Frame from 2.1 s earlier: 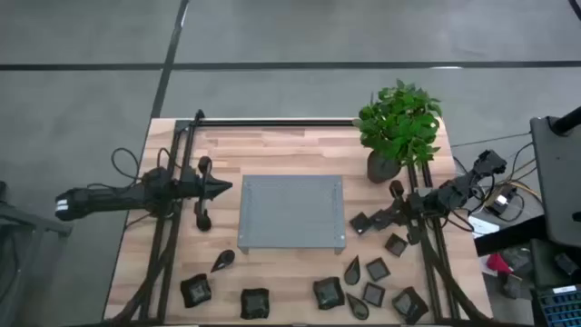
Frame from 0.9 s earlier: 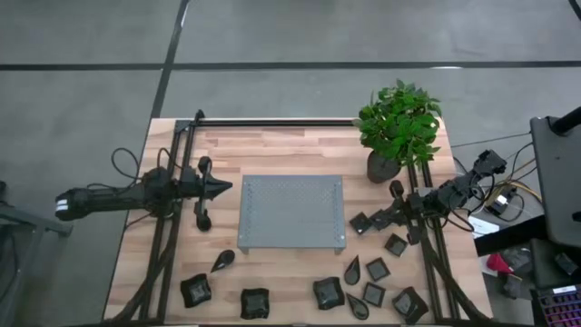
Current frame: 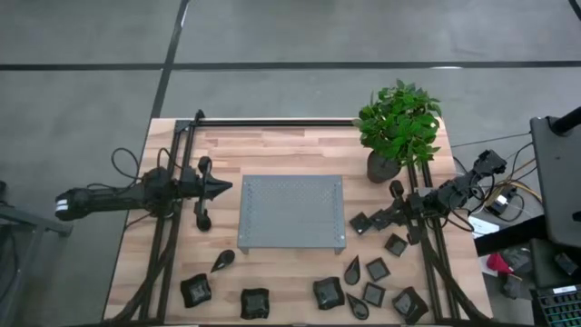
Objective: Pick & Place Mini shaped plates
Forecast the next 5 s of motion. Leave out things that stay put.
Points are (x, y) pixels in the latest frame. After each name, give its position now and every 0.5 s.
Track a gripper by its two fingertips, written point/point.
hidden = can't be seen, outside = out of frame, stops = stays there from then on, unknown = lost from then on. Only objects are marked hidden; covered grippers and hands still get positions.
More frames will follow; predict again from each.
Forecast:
small black square plate: (396, 244) (396, 244) (396, 244) (396, 244) (396, 244) (396, 244) (396, 244) (396, 244) (396, 244) (394, 245) (384, 240)
robot's right gripper: (375, 217)/(375, 217) (377, 215)/(377, 215) (375, 241)/(375, 241) (386, 242)/(386, 241) (396, 242)/(396, 241) (396, 239)/(401, 234) (394, 240)/(399, 235) (394, 239)/(398, 235) (396, 239)/(397, 238) (394, 241)/(394, 241) (390, 242)/(390, 241)

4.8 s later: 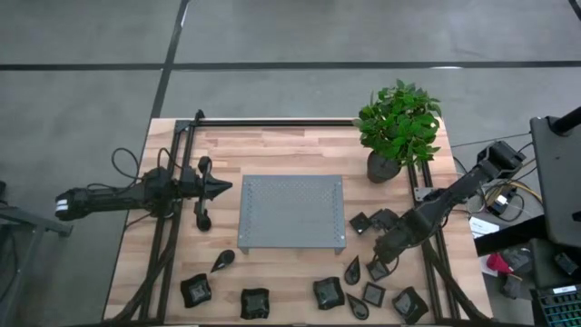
small black square plate: (392, 245) (373, 231) (353, 217) (336, 206) (330, 208) stops
robot's right gripper: (392, 242)/(392, 242) (381, 232)/(381, 232) (360, 211)/(360, 211) (344, 199)/(344, 199) (337, 203)/(337, 203) (336, 202)/(337, 202) (336, 203)/(340, 202) (363, 218)/(366, 217) (379, 220)/(382, 218) (389, 219)/(392, 217) (385, 216)/(388, 215)

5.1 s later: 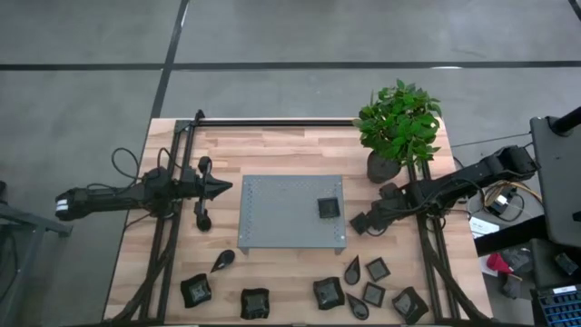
small black square plate: (380, 220) (380, 220) (380, 220) (379, 221) (374, 226) (373, 228) (363, 223) (350, 216) (338, 209) (333, 206) (331, 204)
small black square plate: (360, 223) (360, 223) (360, 223) (360, 223) (356, 226) (349, 230) stops
robot's right gripper: (386, 215)/(389, 214) (384, 215)/(387, 214) (384, 215)/(387, 214) (384, 215)/(386, 215) (381, 221)/(381, 221) (380, 223)/(380, 223) (372, 219)/(372, 219) (358, 212)/(358, 212) (345, 208)/(345, 208) (342, 200)/(342, 200) (340, 200)/(340, 200)

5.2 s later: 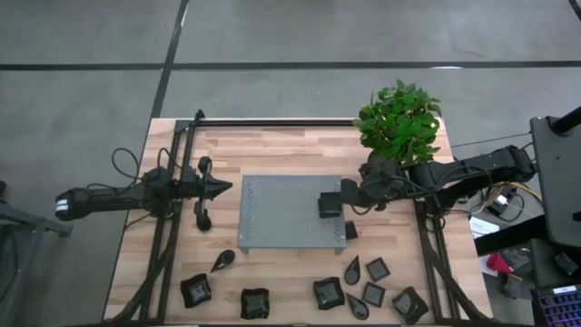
robot's right gripper: (340, 200)/(340, 200) (337, 201)/(337, 201) (335, 202)/(338, 202) (338, 219)/(341, 218) (368, 247)/(371, 246) (376, 259)/(378, 258) (385, 268)/(389, 266) (388, 266)/(393, 264) (382, 264)/(390, 260) stops

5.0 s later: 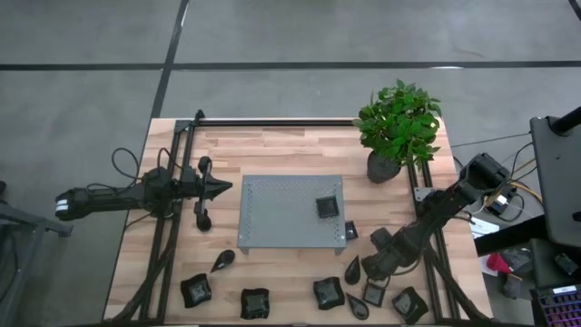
small black square plate: (378, 269) (378, 269) (378, 269) (375, 265) (370, 257) (364, 242) (353, 216) (344, 207) (332, 204) stops
robot's right gripper: (383, 264)/(387, 262) (384, 264)/(387, 263) (385, 264)/(386, 264) (383, 262)/(383, 262) (379, 254)/(379, 254) (372, 237)/(372, 237) (360, 213)/(360, 213) (352, 202)/(352, 202) (340, 202)/(340, 202) stops

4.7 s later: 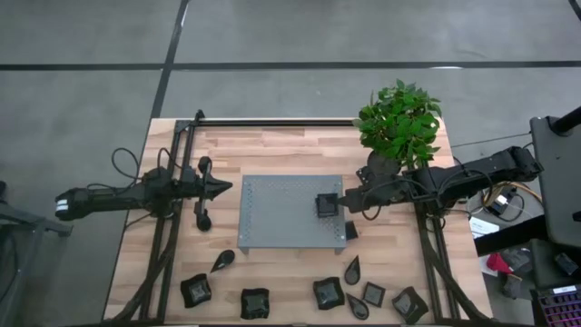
robot's right gripper: (336, 201)/(336, 201) (336, 201)/(336, 201) (336, 201)/(336, 201) (332, 203)/(334, 203) (340, 226)/(341, 226) (359, 227)/(361, 226) (364, 227)/(367, 226) (357, 229)/(359, 228) stops

